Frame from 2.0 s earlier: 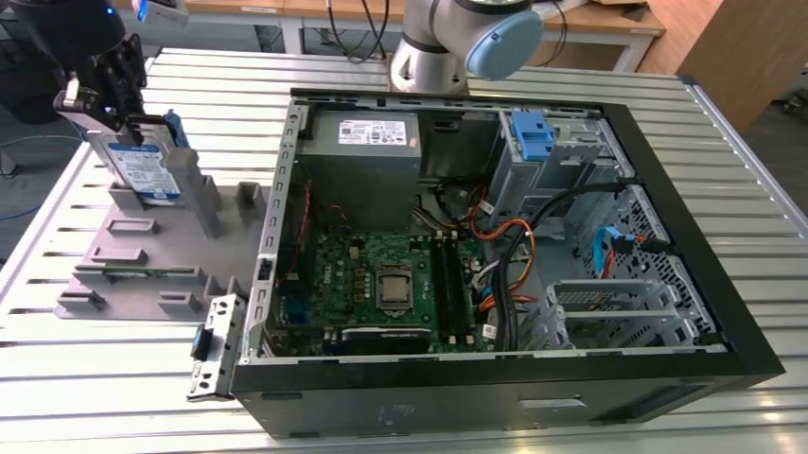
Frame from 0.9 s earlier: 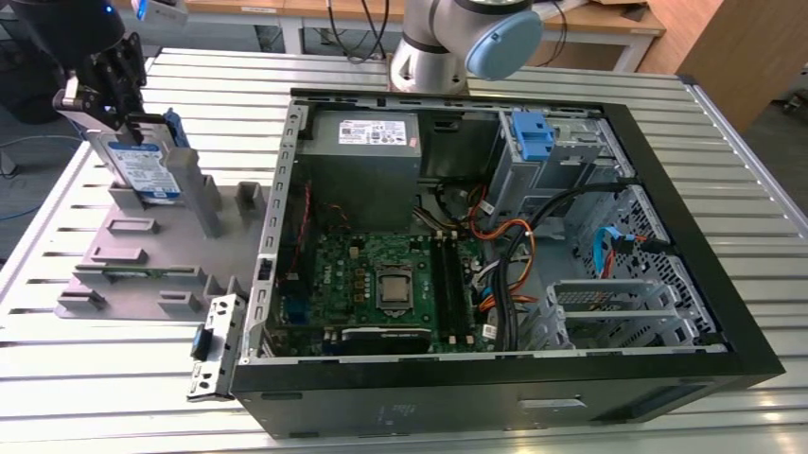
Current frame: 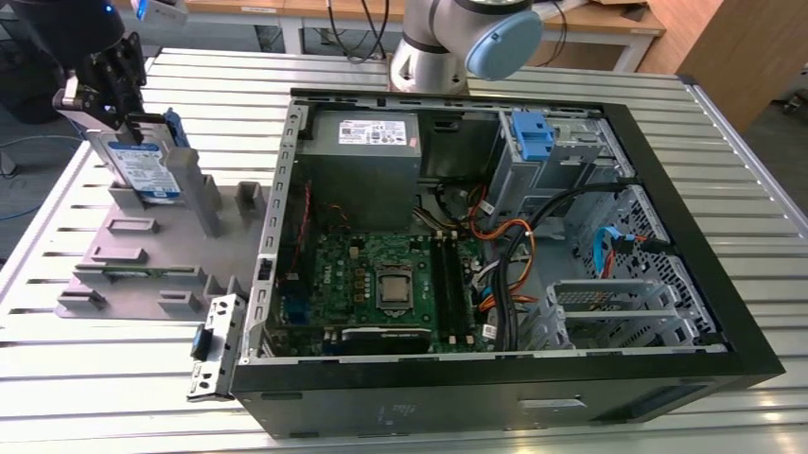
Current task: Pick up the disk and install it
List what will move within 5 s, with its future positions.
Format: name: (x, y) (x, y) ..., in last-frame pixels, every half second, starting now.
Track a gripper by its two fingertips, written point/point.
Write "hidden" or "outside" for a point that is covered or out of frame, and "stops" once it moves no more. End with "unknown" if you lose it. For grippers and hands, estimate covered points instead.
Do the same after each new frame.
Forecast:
hard disk in blue caddy: (149, 160) (147, 158) (146, 155) (144, 152) (143, 149) (143, 149) (142, 148) (141, 148) stops
black robot gripper: (135, 143)/(140, 129) (134, 141)/(139, 127) (132, 139)/(137, 125) (130, 135)/(135, 121) (128, 131)/(133, 117) (128, 131)/(133, 117) (127, 130)/(132, 116) (126, 129)/(131, 115) (125, 127)/(130, 113) stops

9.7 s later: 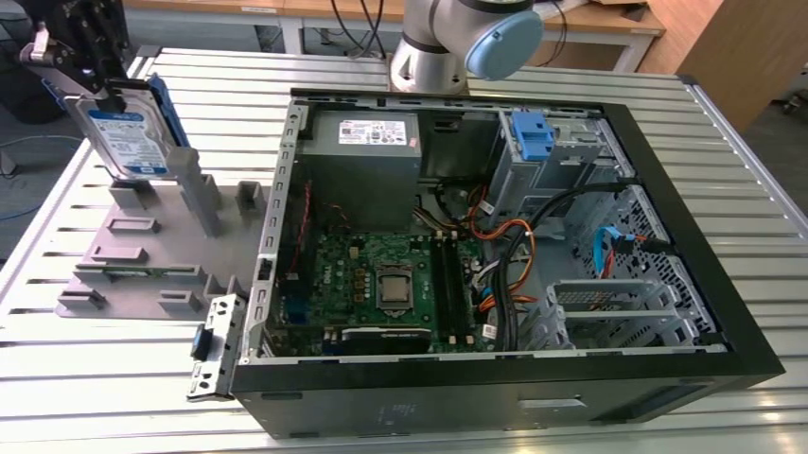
hard disk in blue caddy: (133, 132) (132, 131) (130, 128) (129, 126) (127, 123) (126, 119) (124, 116) (124, 115) (123, 114) stops
black robot gripper: (115, 111)/(120, 97) (114, 109)/(119, 95) (112, 107)/(117, 93) (110, 105)/(115, 91) (108, 101)/(113, 87) (105, 97)/(110, 83) (103, 92)/(108, 79) (102, 91)/(107, 77) (102, 90)/(107, 76) (100, 88)/(105, 74) (98, 84)/(103, 70)

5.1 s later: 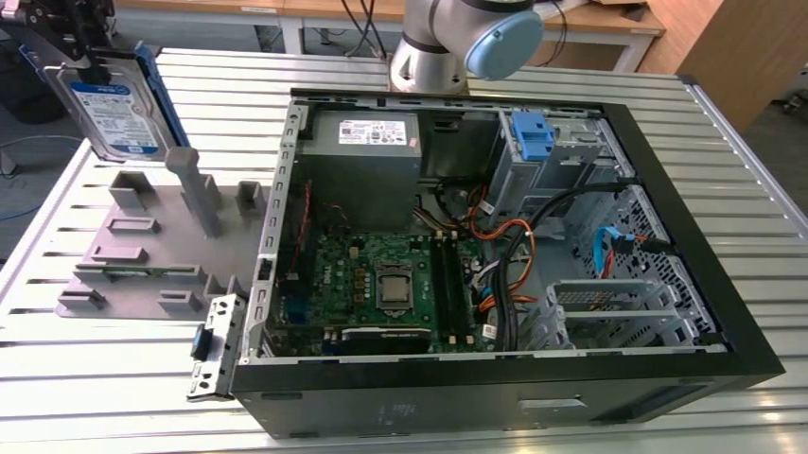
hard disk in blue caddy: (120, 108) (120, 108) (119, 107) (114, 98) (109, 87) (102, 76) (95, 64) (88, 50) (81, 36) (74, 23) (71, 17)
black robot gripper: (97, 83)/(102, 69) (97, 83)/(102, 69) (96, 82)/(101, 68) (90, 71)/(95, 57) (82, 59)/(88, 45) (75, 46)/(81, 32) (66, 31)/(73, 17) (57, 15)/(63, 1) outside outside outside

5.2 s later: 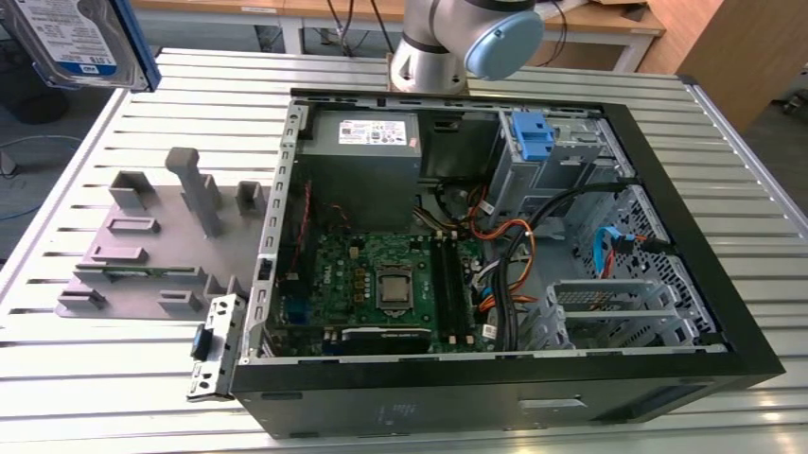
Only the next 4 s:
hard disk in blue caddy: (69, 15) (73, 15) (76, 15) (82, 15) (91, 15) (96, 15) stops

